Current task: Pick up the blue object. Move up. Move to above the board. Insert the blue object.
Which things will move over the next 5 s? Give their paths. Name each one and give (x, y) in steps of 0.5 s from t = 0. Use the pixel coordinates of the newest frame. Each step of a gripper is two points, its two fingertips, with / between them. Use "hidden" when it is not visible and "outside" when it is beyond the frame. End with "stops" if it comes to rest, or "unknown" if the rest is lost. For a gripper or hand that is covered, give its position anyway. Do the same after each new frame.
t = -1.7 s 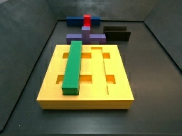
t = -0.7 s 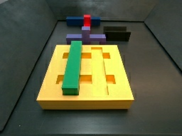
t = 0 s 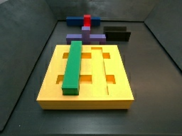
blue rectangular bar: (83, 21) (83, 21) (83, 21) (83, 21) (83, 21) (83, 21) (83, 21) (83, 21) (83, 21) (83, 21) (82, 17)
robot gripper: outside outside (84, 13)/(85, 9) (81, 16)/(82, 13) (79, 18)/(80, 15) (79, 21)/(79, 17) (79, 23)/(80, 20) (79, 22)/(80, 20) (79, 22)/(80, 20) (79, 22)/(79, 20) (78, 18)/(79, 16)

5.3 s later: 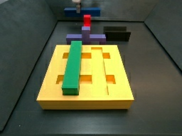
blue rectangular bar: (82, 12) hidden hidden hidden hidden hidden hidden hidden (86, 7) (92, 25) (101, 47)
robot gripper: (78, 13)/(79, 11) outside outside outside outside outside outside outside outside (104, 29)/(81, 28) (111, 52)/(92, 51)

